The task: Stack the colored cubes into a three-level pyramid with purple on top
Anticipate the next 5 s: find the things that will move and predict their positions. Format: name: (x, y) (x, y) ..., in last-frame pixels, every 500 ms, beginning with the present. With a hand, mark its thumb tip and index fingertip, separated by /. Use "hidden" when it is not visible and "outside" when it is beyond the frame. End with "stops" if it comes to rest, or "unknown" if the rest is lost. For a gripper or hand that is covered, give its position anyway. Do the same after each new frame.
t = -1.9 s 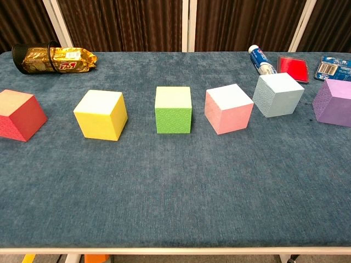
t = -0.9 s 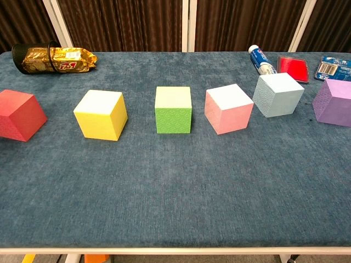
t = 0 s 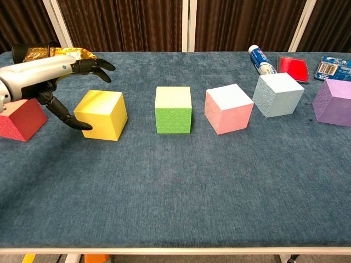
yellow cube: (101, 115) (101, 115) (115, 105) (128, 106) (135, 108) stops
left robot hand: (92, 128)/(115, 69) (98, 123)/(118, 74) (114, 114)/(127, 63) (127, 114)/(139, 66) (135, 116)/(147, 68) (138, 116)/(149, 69) (138, 118)/(150, 71) (137, 121)/(150, 74) (129, 119)/(143, 70) (97, 115)/(112, 62) outside

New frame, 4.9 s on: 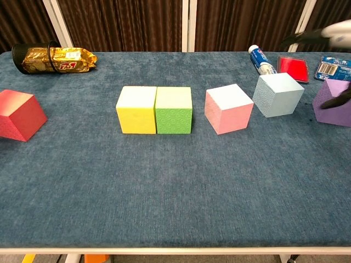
pink cube: (228, 108) (228, 108) (230, 104) (227, 102) (216, 107) (211, 109) (210, 110) (210, 110) (211, 110) (209, 109) (207, 109)
right robot hand: (321, 107)/(283, 43) (269, 120)/(231, 66) (238, 121)/(204, 71) (226, 117)/(197, 67) (213, 121)/(187, 71) (207, 124)/(182, 74) (206, 124)/(182, 75) (205, 124)/(183, 75) (206, 124)/(185, 74) (204, 123)/(184, 73) (202, 123)/(182, 73)

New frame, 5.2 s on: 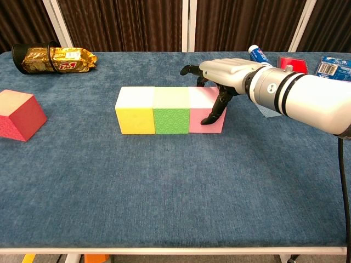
light blue cube: (278, 95) (278, 95) (278, 95) (278, 95) (278, 95) (278, 95) (278, 95) (278, 95) (278, 95) (278, 95) (278, 87)
right robot hand: (201, 123)/(181, 74) (201, 124)/(180, 75) (202, 124)/(181, 74) (203, 123)/(182, 74) (202, 123)/(182, 74) (202, 122)/(181, 71) (206, 116)/(183, 62) (254, 96)/(229, 41) (294, 99)/(259, 52) (294, 107)/(258, 63) (283, 96)/(253, 49)

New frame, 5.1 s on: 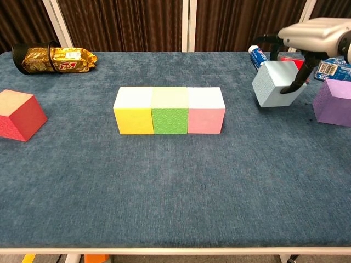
light blue cube: (278, 84) (258, 60) (219, 67) (205, 76) (200, 78) (198, 80) stops
right robot hand: (281, 92)/(253, 44) (261, 66)/(235, 13) (218, 71)/(190, 21) (201, 81)/(177, 35) (194, 83)/(172, 38) (192, 84)/(169, 40) (190, 85)/(170, 40) (190, 85)/(170, 42) (191, 82)/(170, 38) (211, 60)/(189, 17) (270, 31)/(252, 0)

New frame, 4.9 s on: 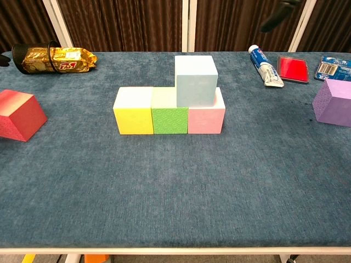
red cube: (17, 115) (17, 115) (17, 115) (20, 93) (35, 70) (82, 66) (120, 72) (133, 77) (141, 78) (143, 77) (146, 79)
left robot hand: (0, 115)/(10, 60) (0, 127)/(13, 78) (0, 122)/(29, 75) (0, 99)/(24, 48) (17, 72)/(32, 24) (69, 66)/(84, 18) (111, 72)/(122, 27) (127, 77)/(135, 33) (137, 77)/(143, 34) (140, 77)/(146, 32) (143, 80)/(149, 35)
right robot hand: (262, 30)/(244, 0) (303, 35)/(285, 2) (313, 45)/(295, 14) (343, 46)/(328, 12) (350, 42)/(337, 7) (346, 35)/(335, 5) (346, 40)/(333, 12) (347, 43)/(333, 15) (349, 45)/(334, 17) (350, 47)/(335, 18) (350, 48)/(335, 18)

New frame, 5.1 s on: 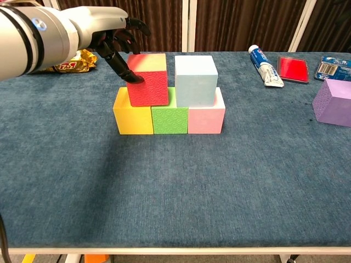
right robot hand: (350, 48)/(335, 18) (350, 50)/(335, 7) (350, 54)/(334, 7) (346, 57)/(330, 9) (323, 56)/(309, 11) (274, 51)/(264, 15) (196, 60)/(180, 8) (154, 81)/(135, 29) (149, 86)/(132, 35) (147, 81)/(131, 30) (149, 81)/(129, 32)

